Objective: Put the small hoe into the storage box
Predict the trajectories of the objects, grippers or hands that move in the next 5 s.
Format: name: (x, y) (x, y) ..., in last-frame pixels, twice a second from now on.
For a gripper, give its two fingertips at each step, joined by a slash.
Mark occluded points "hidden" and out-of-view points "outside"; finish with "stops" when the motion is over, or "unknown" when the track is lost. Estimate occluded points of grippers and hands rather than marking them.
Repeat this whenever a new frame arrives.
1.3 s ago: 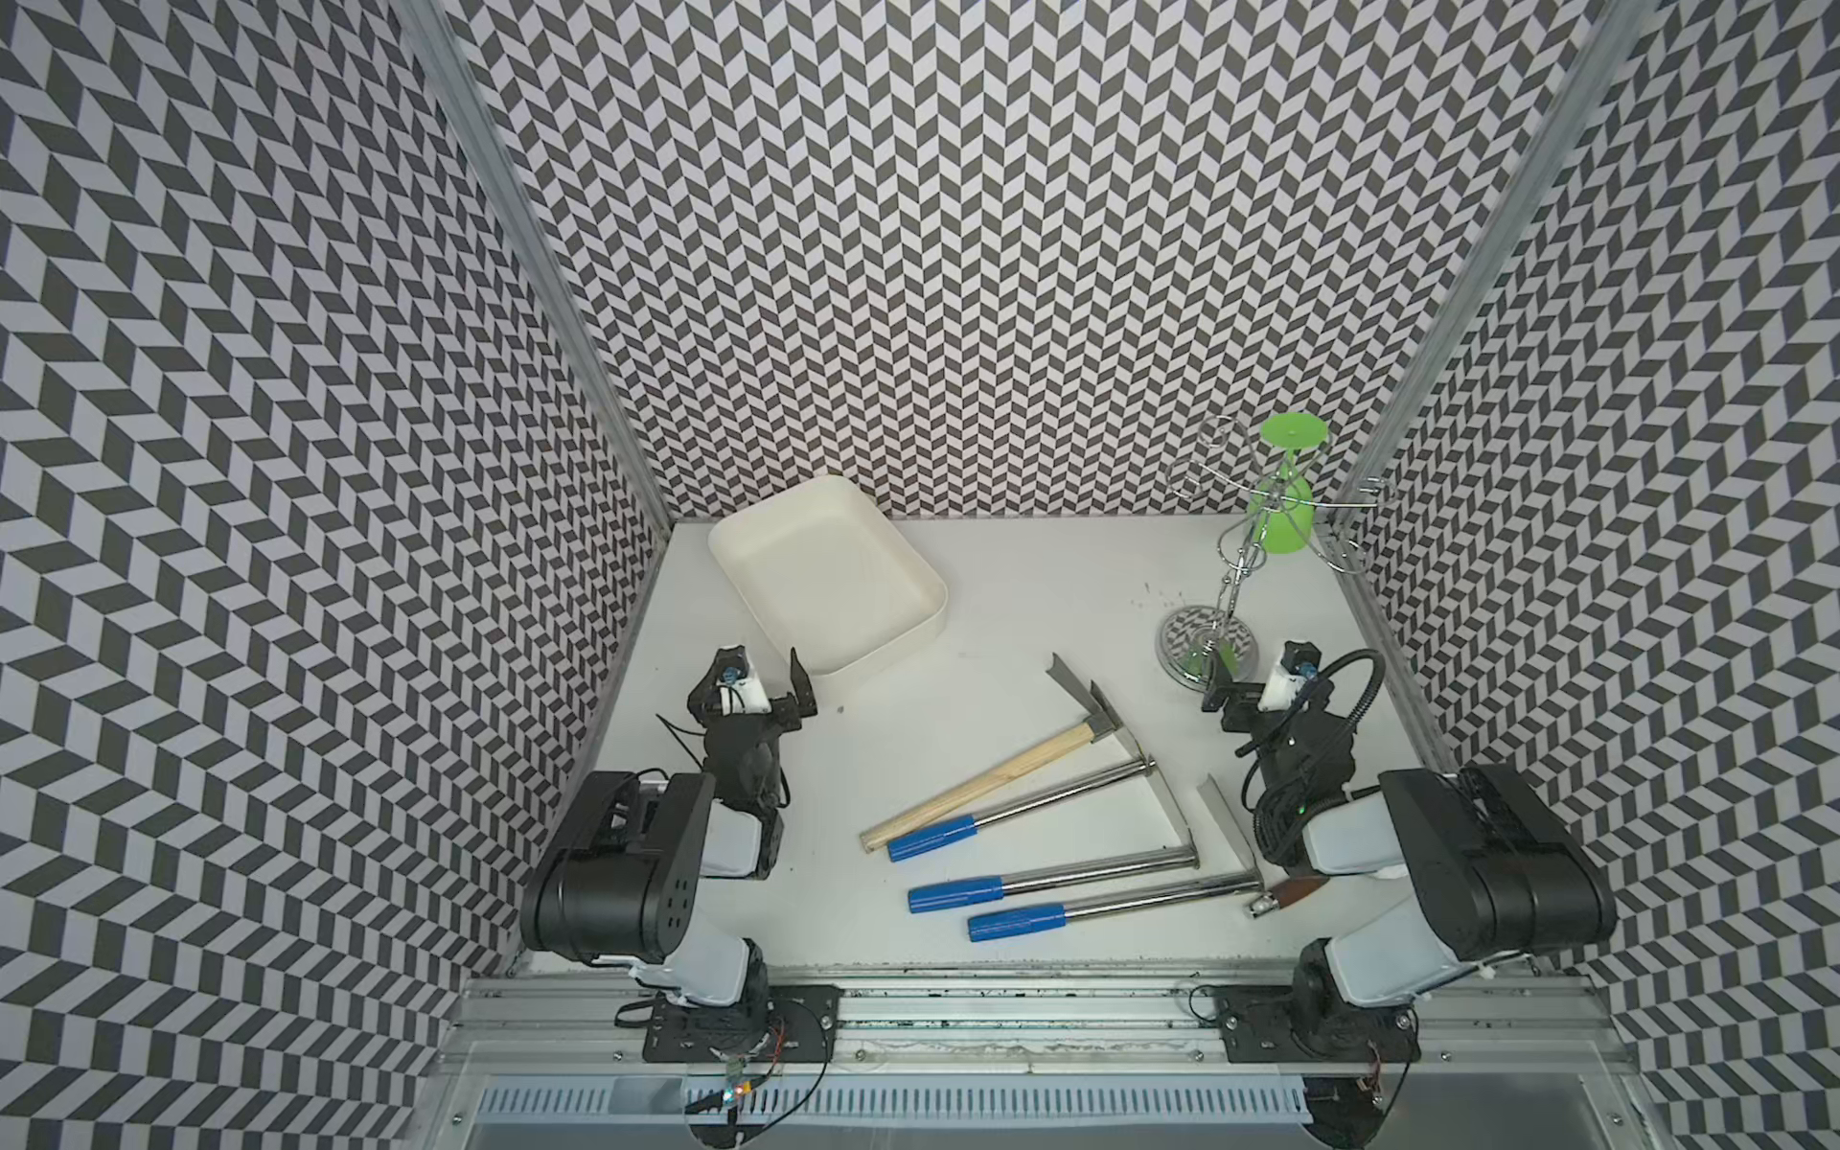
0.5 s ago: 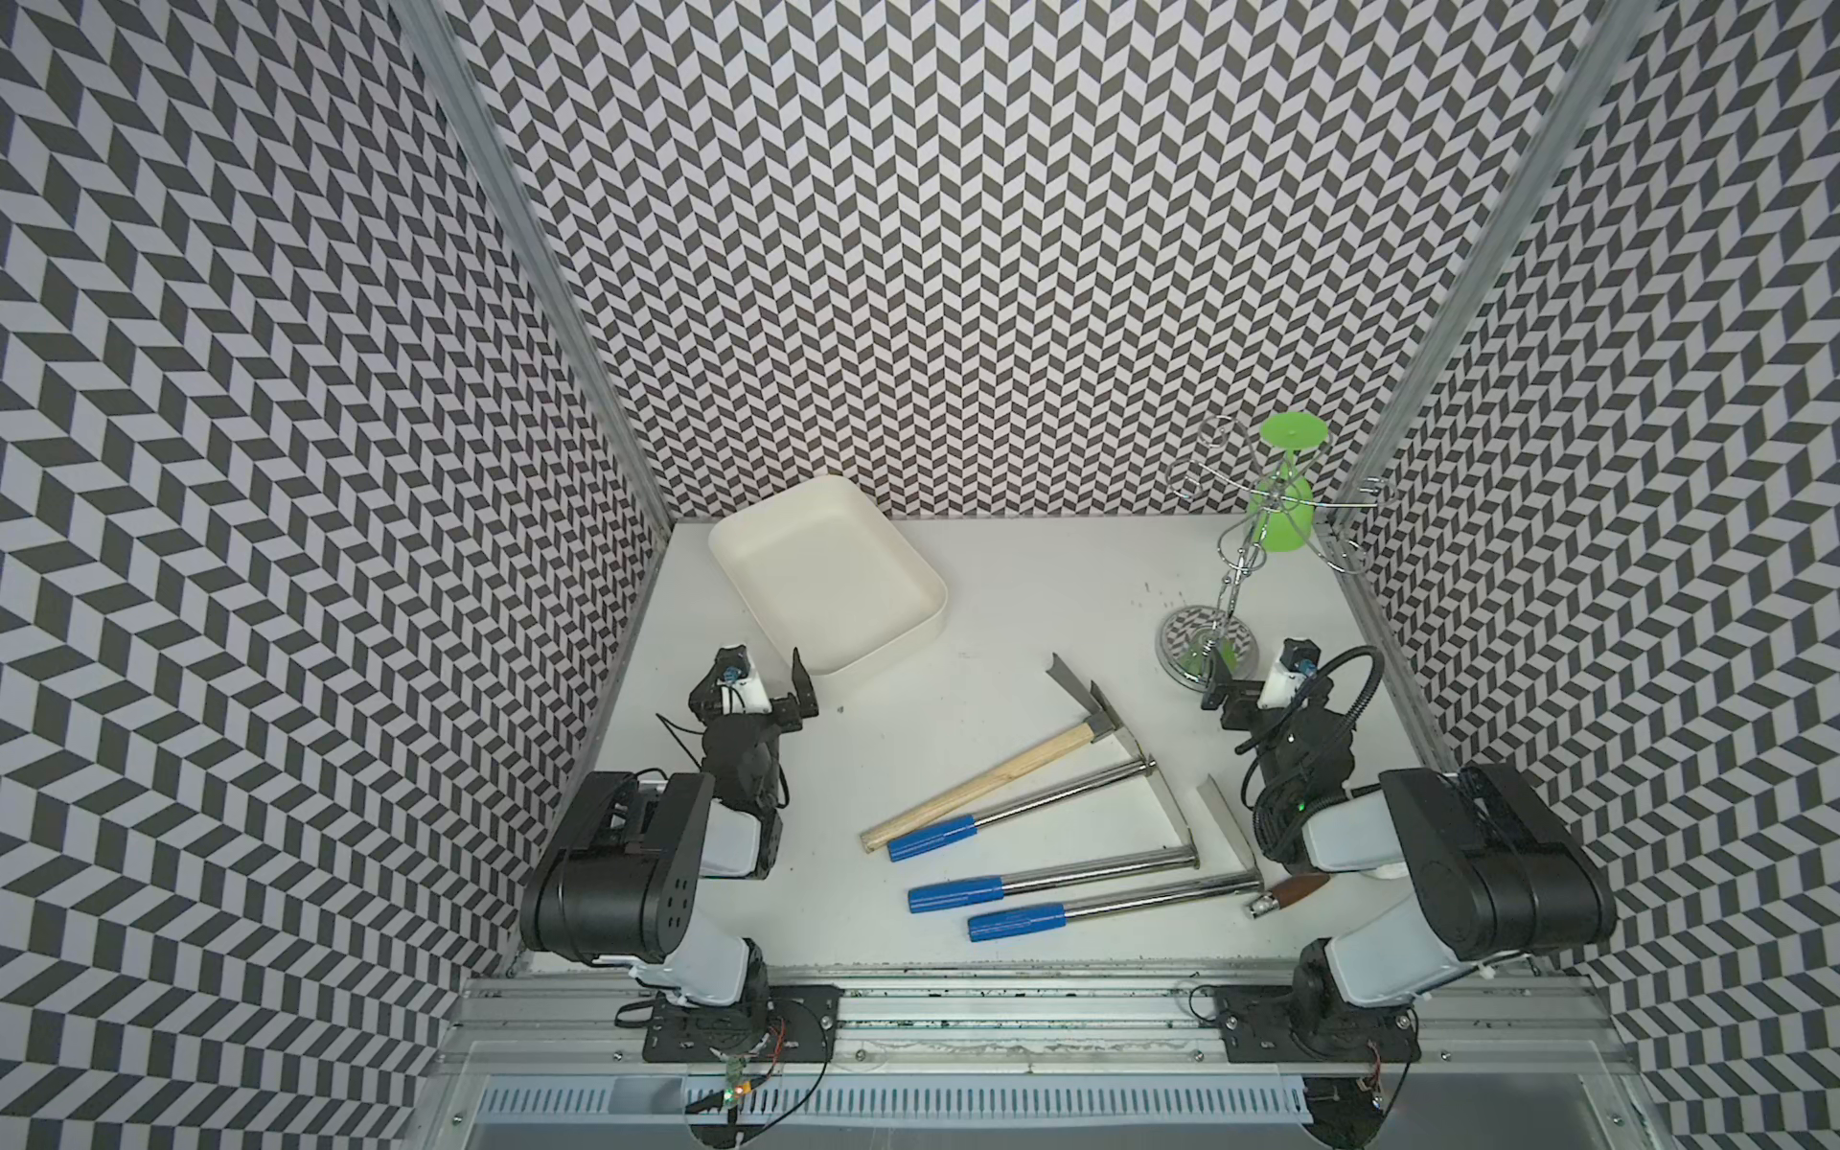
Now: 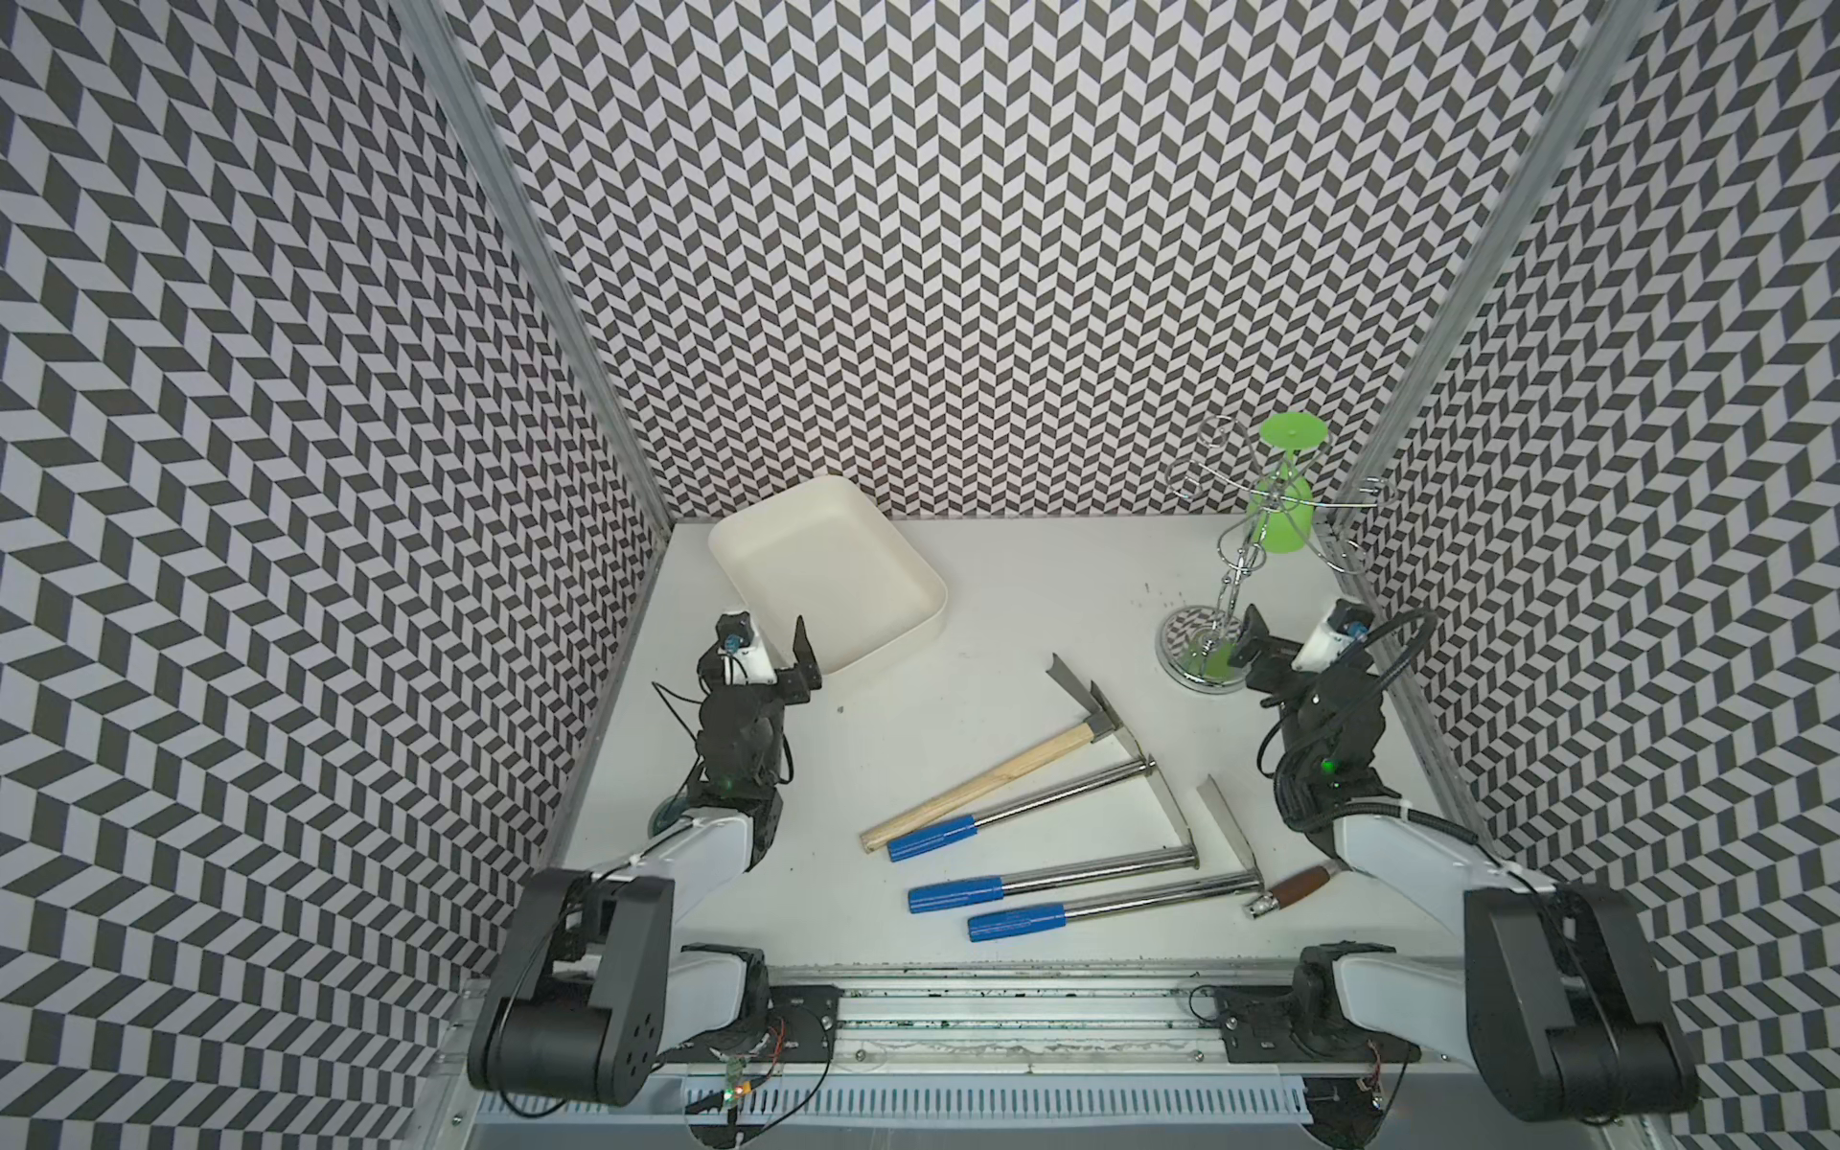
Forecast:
white storage box: (828, 584) (828, 584) (828, 584) (828, 584) (828, 584) (837, 584) (840, 592) (837, 607) (850, 636) (869, 655) (887, 616)
robot's left gripper: (731, 629)/(796, 620) (746, 605)/(806, 582) (726, 547)/(773, 515) (741, 594)/(782, 565) (744, 619)/(772, 596) (766, 626)/(768, 624) (786, 634)/(788, 632) (803, 690)/(804, 687) (824, 715)/(825, 713) (852, 748)/(852, 745) (829, 686)/(831, 684)
robot's right gripper: (1249, 609)/(1322, 628) (1218, 587)/(1287, 619) (1113, 626)/(1177, 636) (1114, 642)/(1180, 648) (1109, 646)/(1175, 651) (1106, 648)/(1172, 653) (1104, 641)/(1170, 645) (1102, 641)/(1168, 644) (1097, 646)/(1162, 648) stops

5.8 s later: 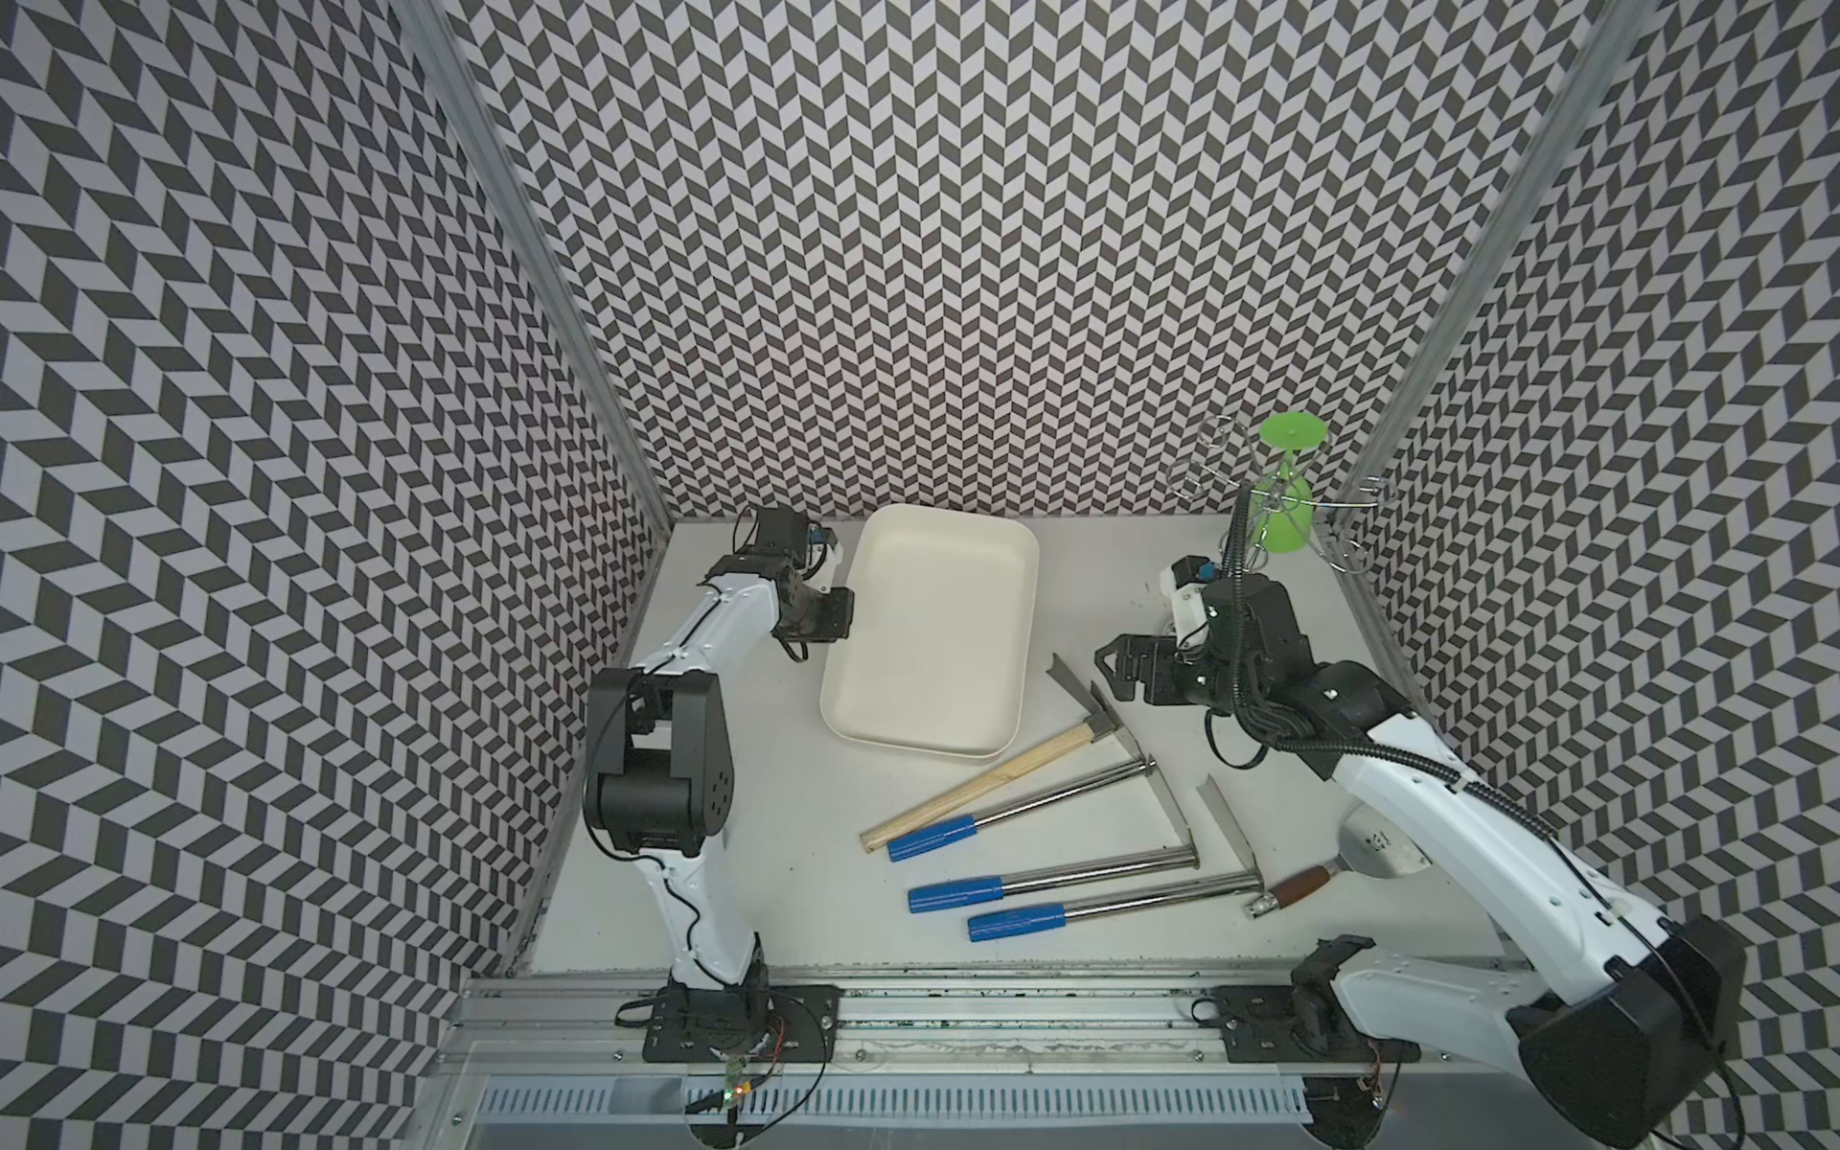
robot's left gripper: (843, 626)/(845, 626) (841, 640)/(843, 640) (828, 625)/(834, 624) (834, 627)/(844, 626) (816, 566)/(862, 566) (1007, 669)/(1036, 700) (1077, 738)/(1097, 773) (1065, 745)/(1083, 776) (1050, 723)/(1071, 752) (1051, 736)/(1070, 762) (1053, 745)/(1064, 760)
robot's right gripper: (1096, 659)/(1161, 659) (1089, 656)/(1155, 656) (1087, 652)/(1152, 653) (1087, 653)/(1151, 654) (1092, 647)/(1159, 651) (1164, 611)/(1228, 640) (1187, 616)/(1252, 646) stops

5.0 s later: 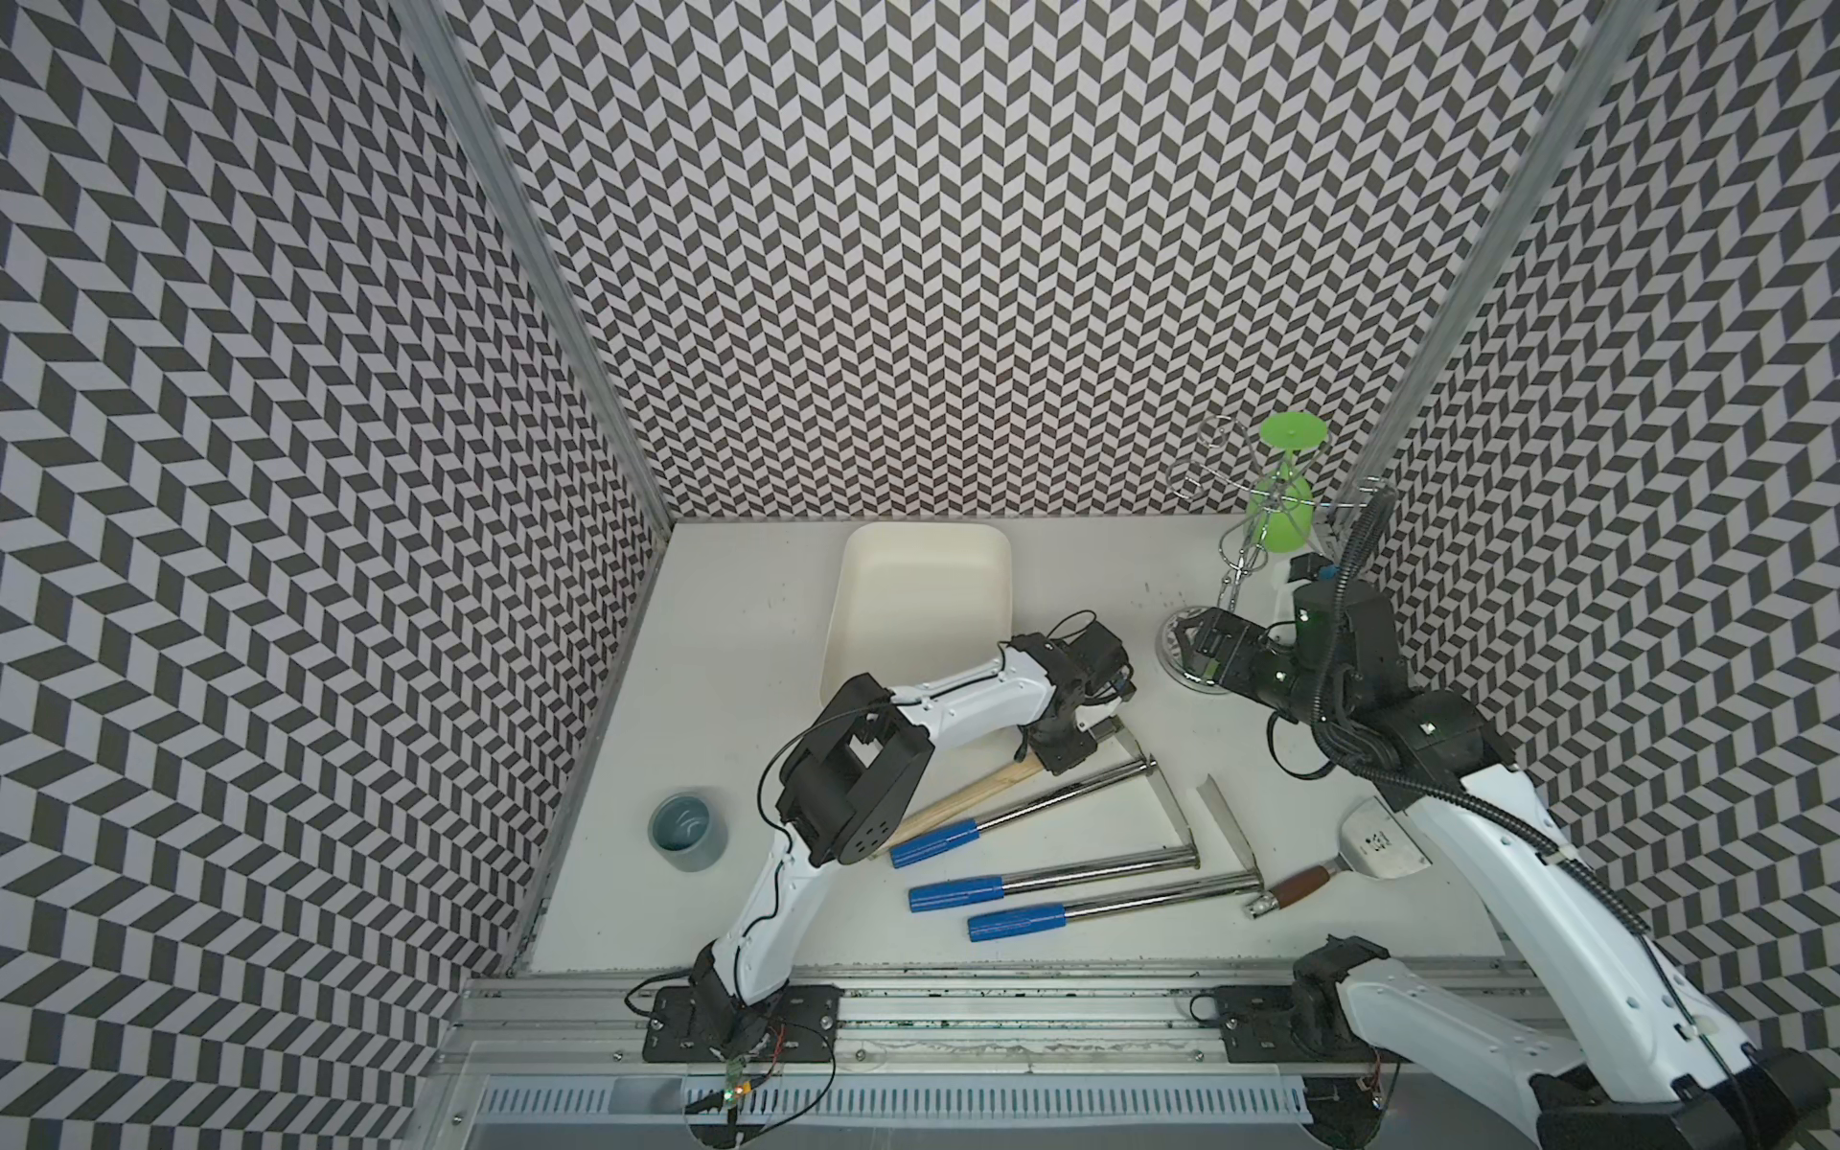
wooden-handled hoe: (1009, 768) (1001, 765) (972, 707) (939, 603) (944, 614) stops
robot's left gripper: (1053, 745)/(1064, 760) (1050, 735)/(1061, 750) (1034, 693)/(1049, 707) (948, 500)/(966, 498) (930, 526)/(945, 519) (914, 553)/(929, 544) (920, 552)/(934, 543) (918, 560)/(932, 551) (910, 560)/(925, 553) (914, 576)/(929, 569) (914, 586)/(941, 573)

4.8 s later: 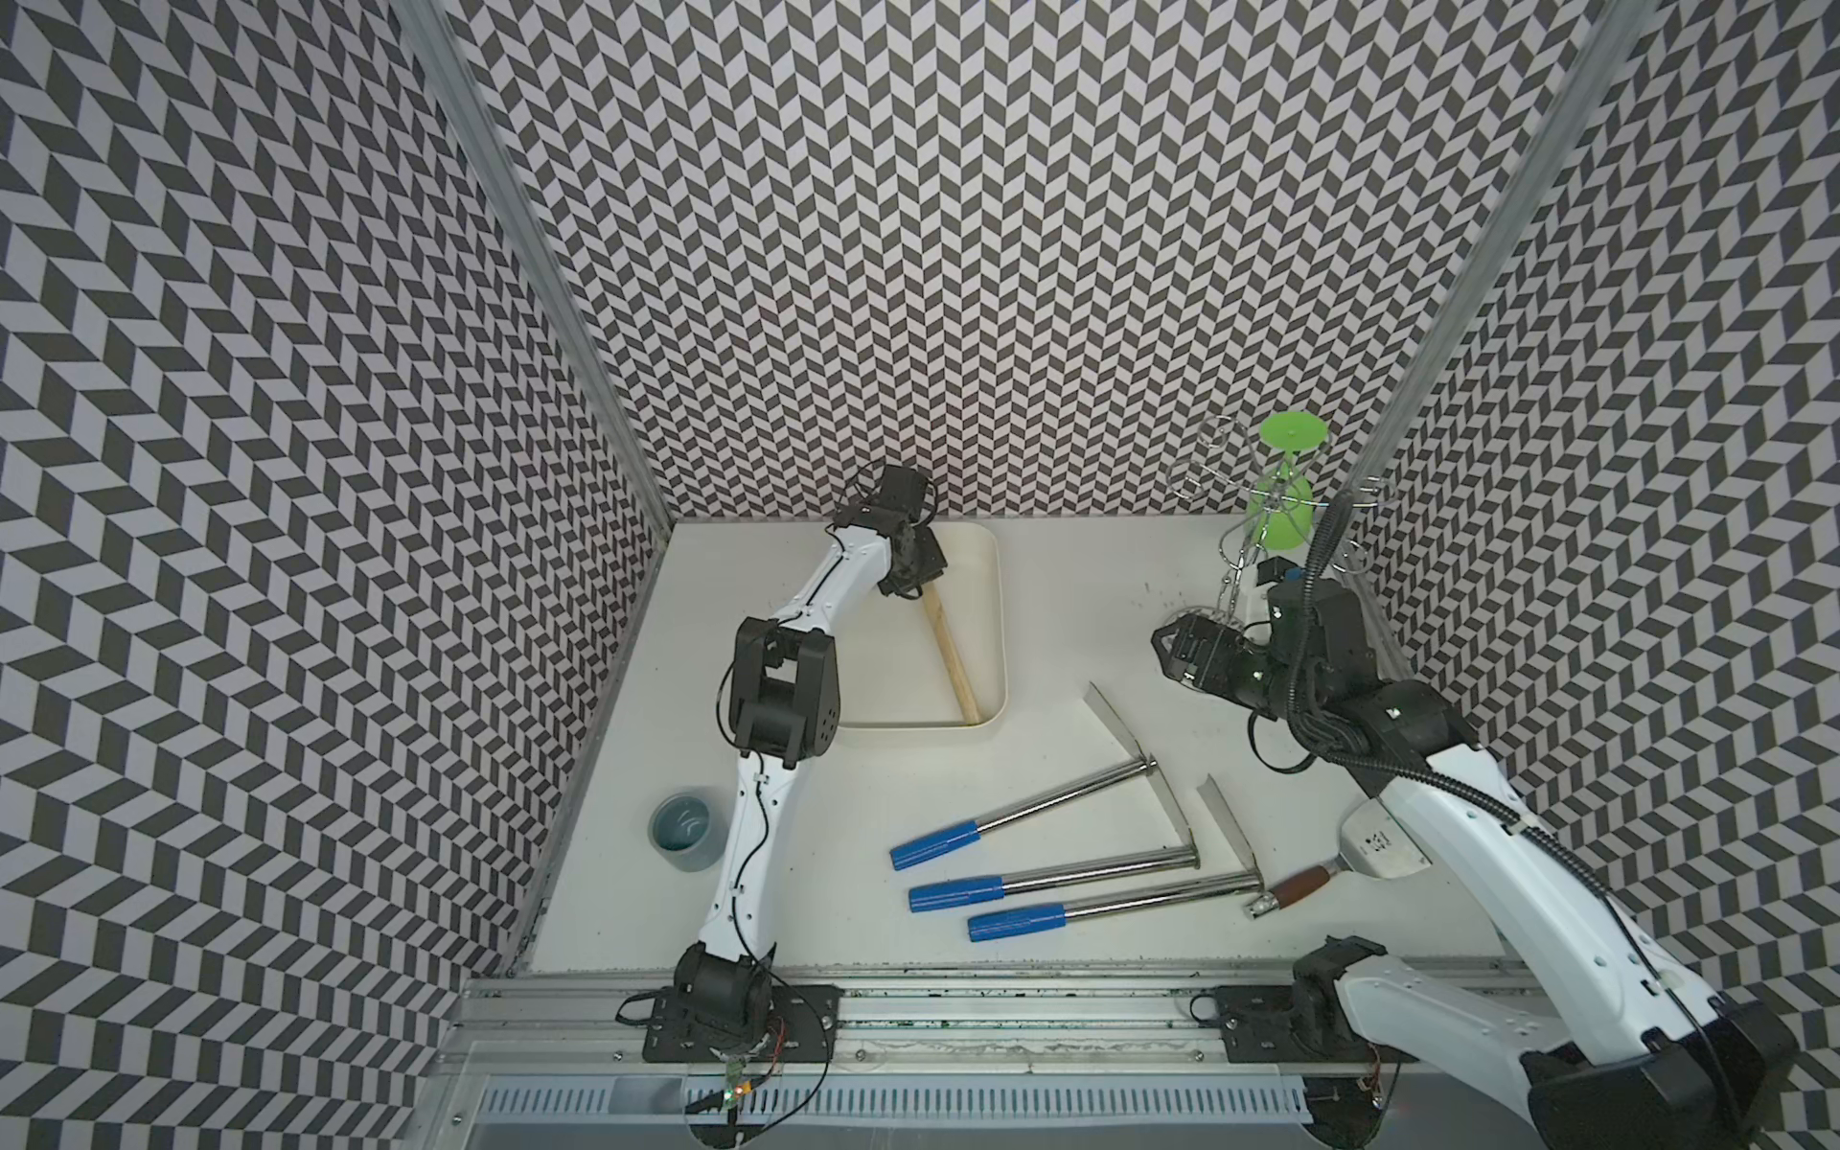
robot's left gripper: (915, 579)/(934, 570) (915, 572)/(943, 559) (917, 568)/(930, 562) (922, 570)/(925, 568) (920, 573)/(940, 563) (931, 573)/(937, 570) (921, 570)/(948, 558) (856, 507)/(900, 497) (790, 591)/(834, 580) (775, 620)/(819, 607) (772, 624)/(816, 611)
robot's right gripper: (1154, 637)/(1218, 663) (1154, 637)/(1218, 663) (1154, 639)/(1217, 664) (1154, 639)/(1217, 664) (1154, 639)/(1217, 664) (1154, 639)/(1217, 664) (1153, 639)/(1216, 664) (1127, 653)/(1184, 676) (1099, 689)/(1146, 718) (1099, 750)/(1140, 801) (1085, 773)/(1118, 818)

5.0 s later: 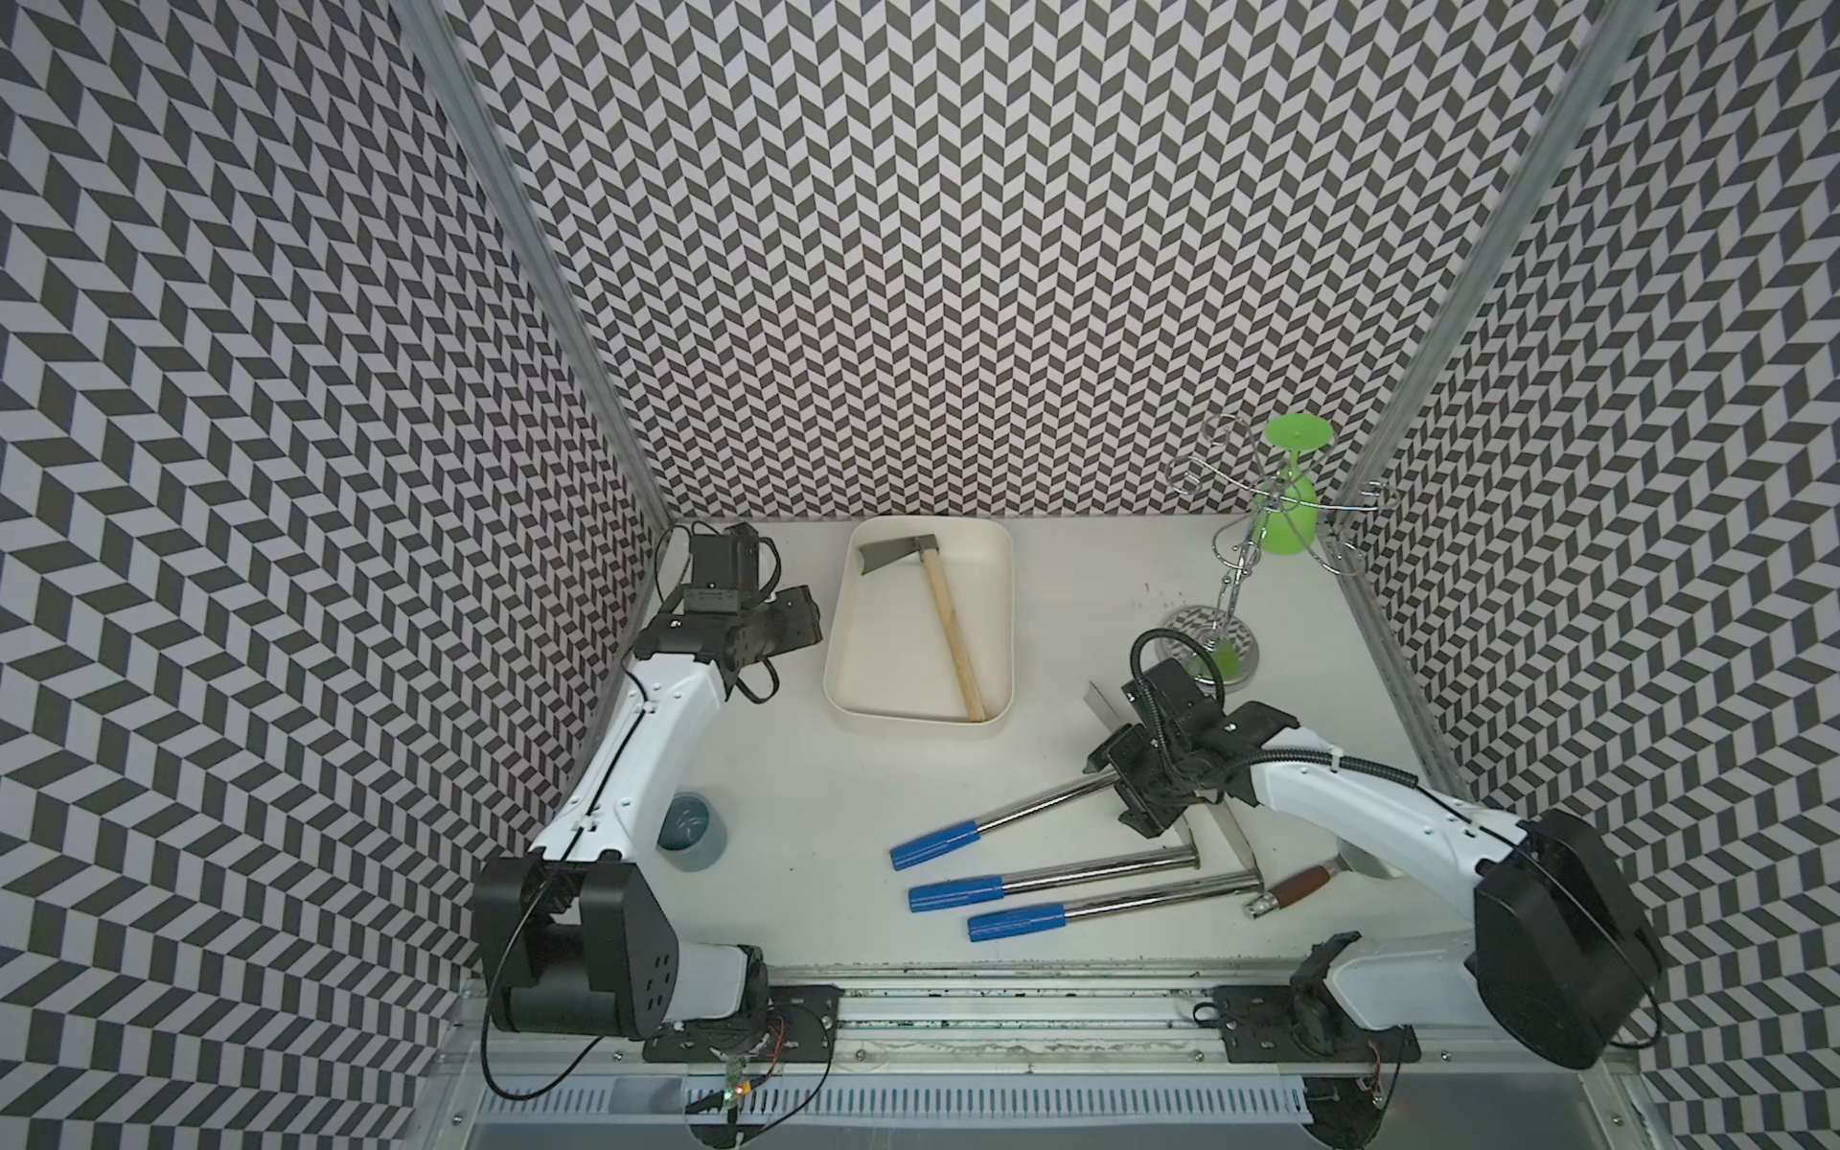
white storage box: (923, 621) (923, 621) (923, 621) (923, 621) (923, 621) (923, 621) (923, 621) (923, 621) (933, 621) (932, 638) (935, 658)
wooden-handled hoe: (943, 621) (943, 621) (943, 621) (943, 621) (943, 621) (943, 621) (943, 621) (943, 621) (949, 619) (953, 637) (959, 658)
blue-handled metal hoe: (1029, 799) (1029, 799) (1024, 799) (1021, 799) (1021, 799) (1024, 793) (1030, 753) (1044, 722) (1003, 656) (984, 618) (983, 633)
robot's left gripper: (772, 624)/(816, 611) (777, 632)/(821, 619) (771, 631)/(815, 618) (769, 632)/(812, 619) (770, 634)/(813, 620) (766, 632)/(809, 618) (770, 625)/(813, 610) (807, 617)/(848, 603) (837, 620)/(858, 616) (856, 648)/(858, 648) (859, 667)/(862, 666)
robot's right gripper: (1085, 773)/(1118, 818) (1070, 788)/(1092, 816) (1066, 782)/(1080, 798) (1055, 774)/(1075, 798) (1055, 771)/(1069, 785) (1058, 763)/(1069, 774) (1066, 713)/(1076, 725) (1081, 674)/(1093, 686) (1032, 580)/(1044, 589) (996, 562)/(1009, 568) (988, 568)/(1000, 572)

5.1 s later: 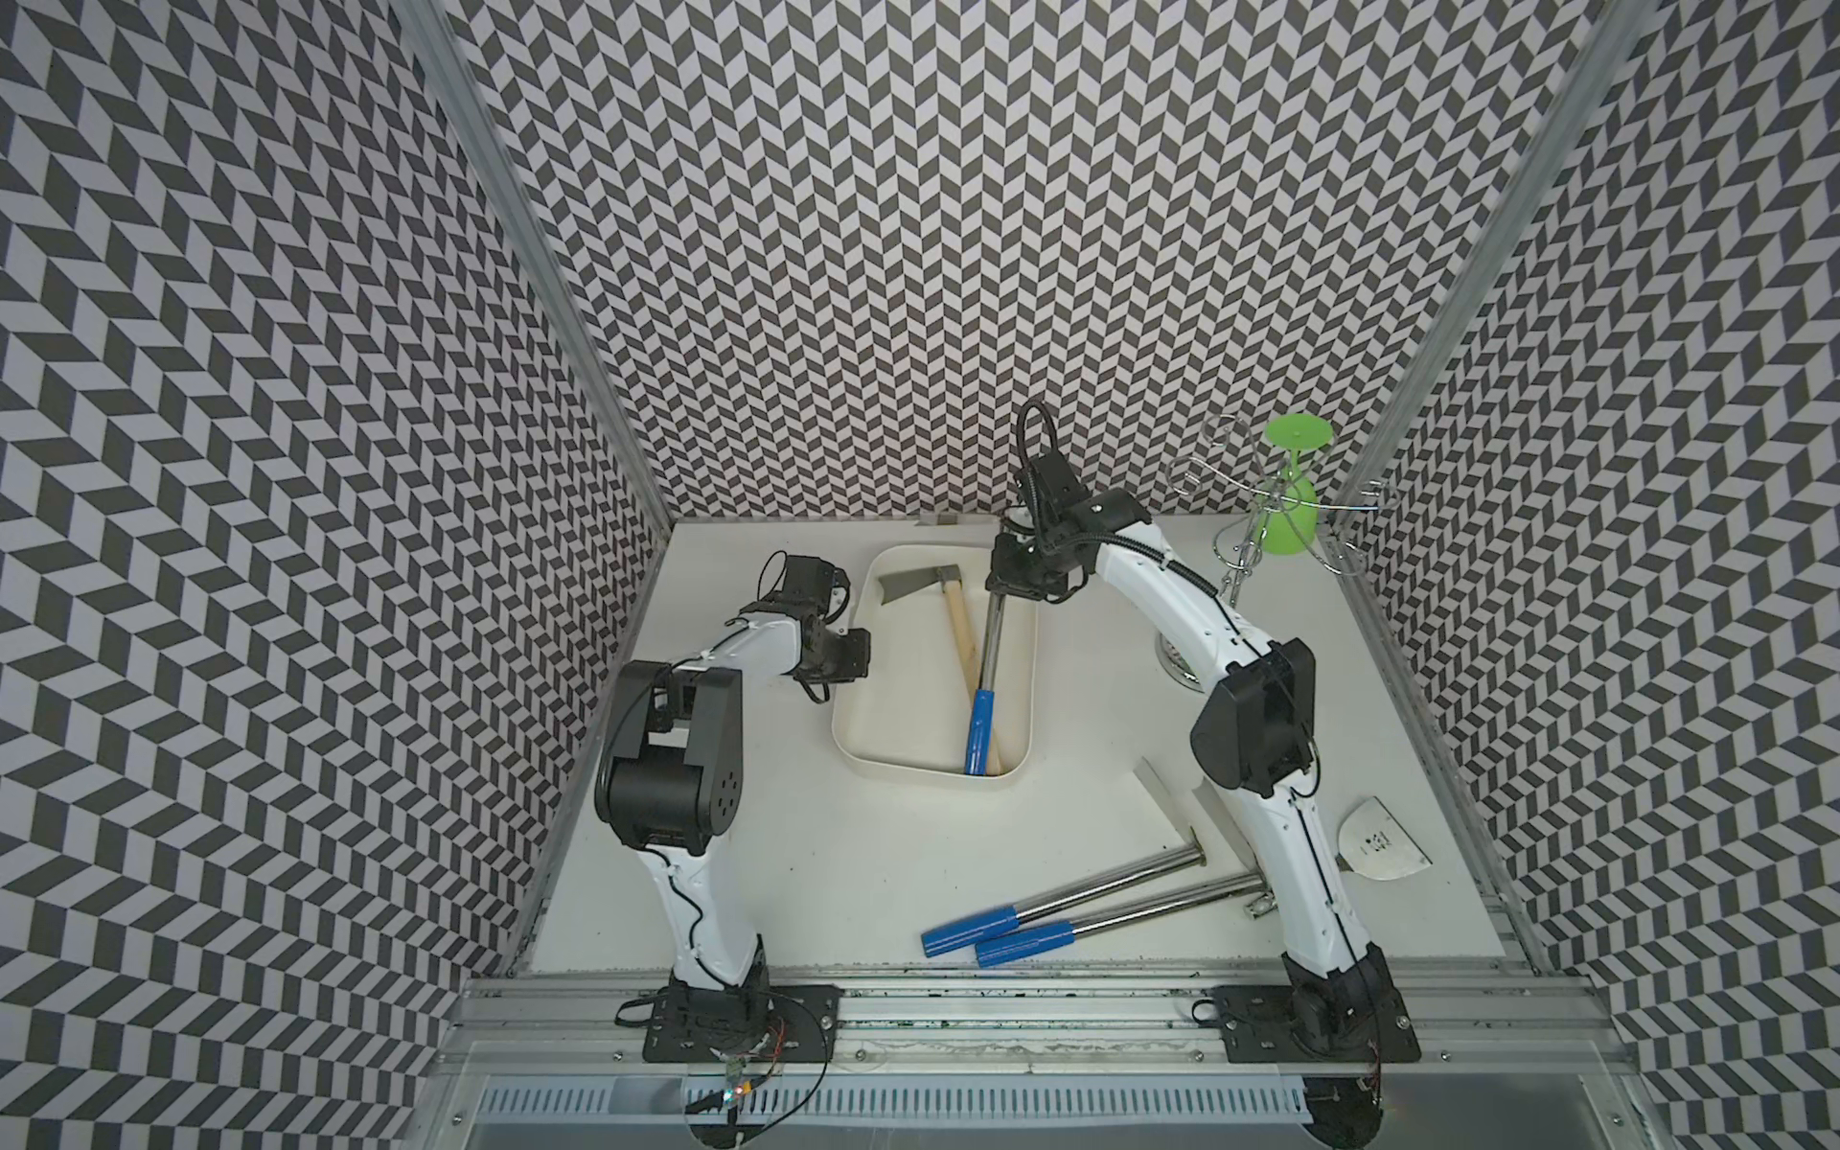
robot's right gripper: (987, 584)/(1000, 587) (971, 600)/(984, 602) (963, 608)/(976, 610) (960, 612)/(972, 613) (959, 609)/(984, 611) (969, 552)/(993, 556) (958, 593)/(987, 596) (934, 637)/(965, 633) (953, 647)/(981, 643) (961, 642)/(973, 640) (981, 638)/(993, 636)

